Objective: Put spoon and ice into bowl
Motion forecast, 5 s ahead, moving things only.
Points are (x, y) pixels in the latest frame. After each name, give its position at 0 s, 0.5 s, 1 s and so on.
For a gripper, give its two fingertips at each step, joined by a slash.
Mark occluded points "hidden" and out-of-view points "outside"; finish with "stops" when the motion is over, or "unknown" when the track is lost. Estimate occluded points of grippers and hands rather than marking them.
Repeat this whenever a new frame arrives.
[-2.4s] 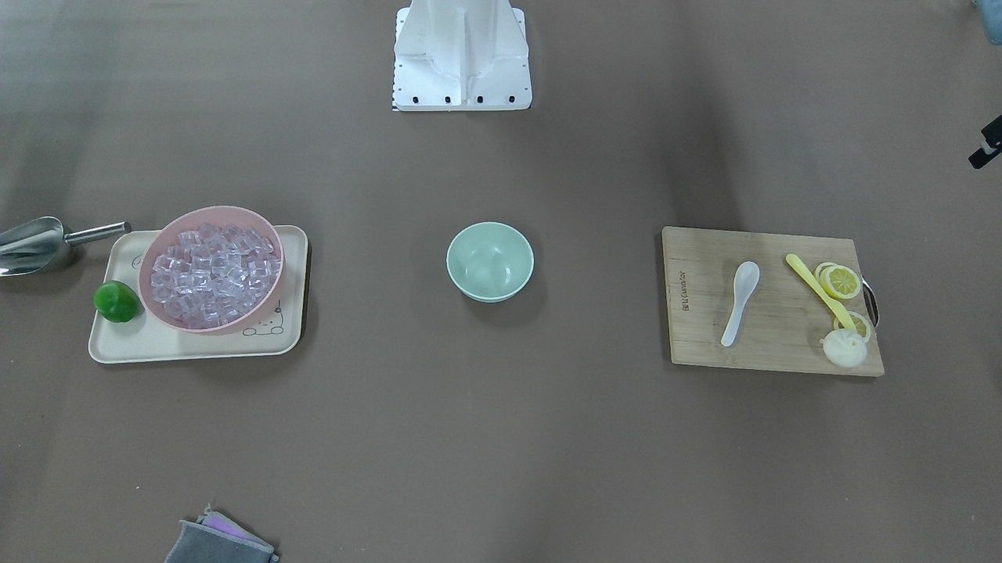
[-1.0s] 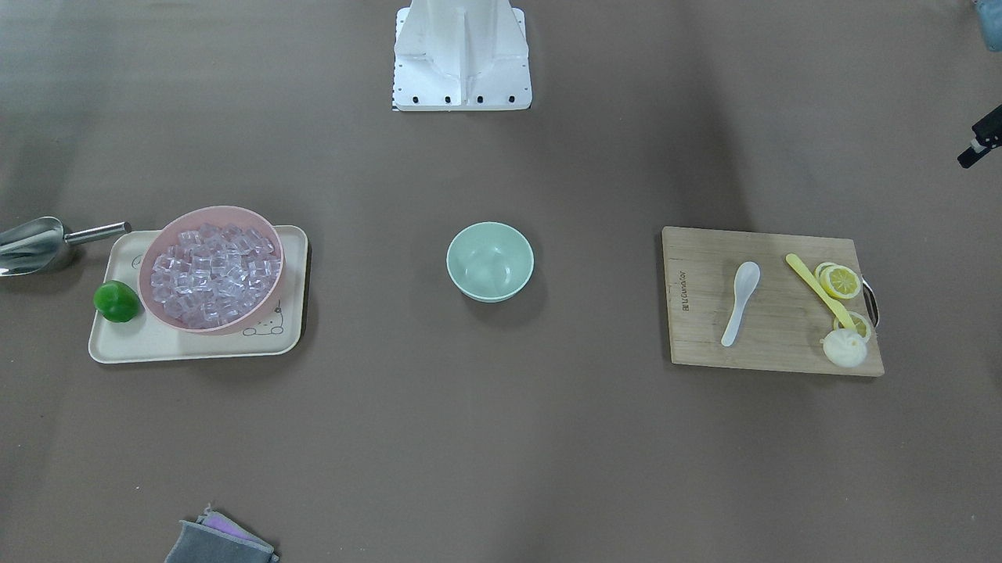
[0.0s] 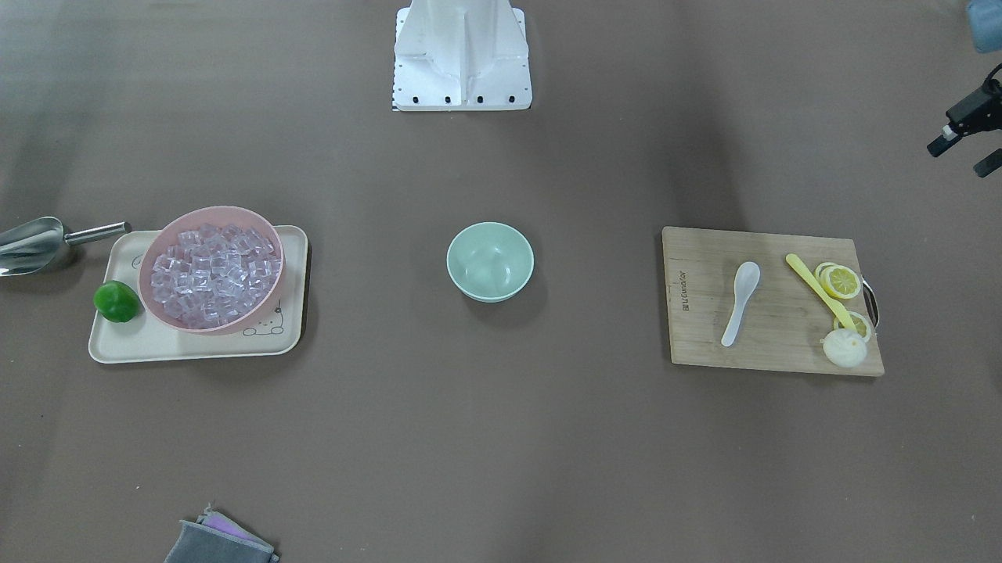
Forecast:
white spoon: (741, 299) (741, 299) (741, 299) (739, 299) (732, 301) (724, 303) (682, 296) (554, 264) (507, 275) (488, 285) (488, 285)
robot's left gripper: (977, 173)/(933, 155) (897, 238)/(844, 216) (834, 281)/(781, 261) (764, 308)/(720, 288) (746, 311)/(711, 295) (733, 308)/(724, 303) (700, 308)/(697, 306) (557, 265)/(553, 263) (504, 258)/(497, 255) (527, 270)/(483, 249) (575, 264)/(522, 244)
robot's right gripper: outside outside outside outside outside outside outside outside outside (56, 233)/outside (166, 252)/(106, 267)

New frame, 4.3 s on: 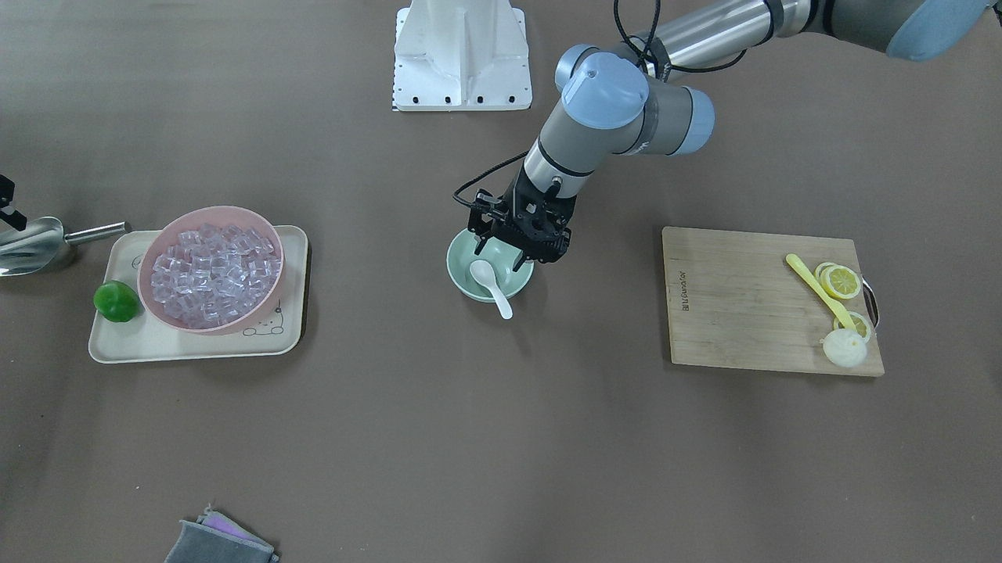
clear ice cube: (225, 277) (225, 277) (225, 277) (225, 277) (225, 277) (225, 277) (225, 277) (225, 277) (222, 277) (279, 265) (362, 250)
robot's left gripper: (512, 266)/(484, 253) (547, 271)/(495, 248) (603, 257)/(551, 240) (611, 257)/(558, 241) (617, 261)/(564, 246) (618, 261)/(565, 247) (618, 261)/(565, 247) (618, 262)/(566, 248) (619, 262)/(566, 248) (622, 262)/(569, 248) (677, 270)/(625, 253)
robot's right gripper: (20, 225)/outside (116, 248)/(54, 265) (209, 249)/(154, 261) (237, 244)/(193, 257) (247, 250)/(205, 263) (249, 255)/(211, 270) (248, 266)/(212, 282) (237, 274)/(218, 283) (232, 275)/(217, 282) (229, 268)/(213, 275) (313, 255)/(298, 261)

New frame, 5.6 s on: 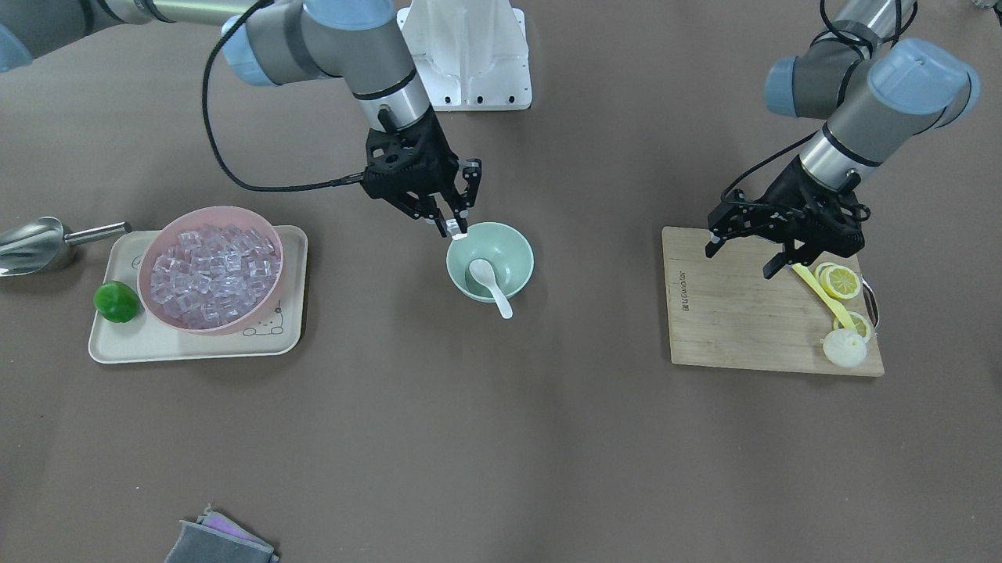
white spoon: (488, 285) (497, 277) stops
clear ice cube: (456, 231) (469, 251) (482, 271) stops
robot's left gripper: (762, 274)/(709, 255) (770, 276)/(717, 257) (778, 276)/(724, 259) (886, 273)/(828, 255) (994, 238)/(935, 218) outside/(958, 192) outside/(979, 185) outside outside stops
robot's right gripper: (460, 234)/(445, 237) (496, 244)/(480, 247) (462, 220)/(405, 228) (255, 246)/(186, 256) outside outside outside outside stops

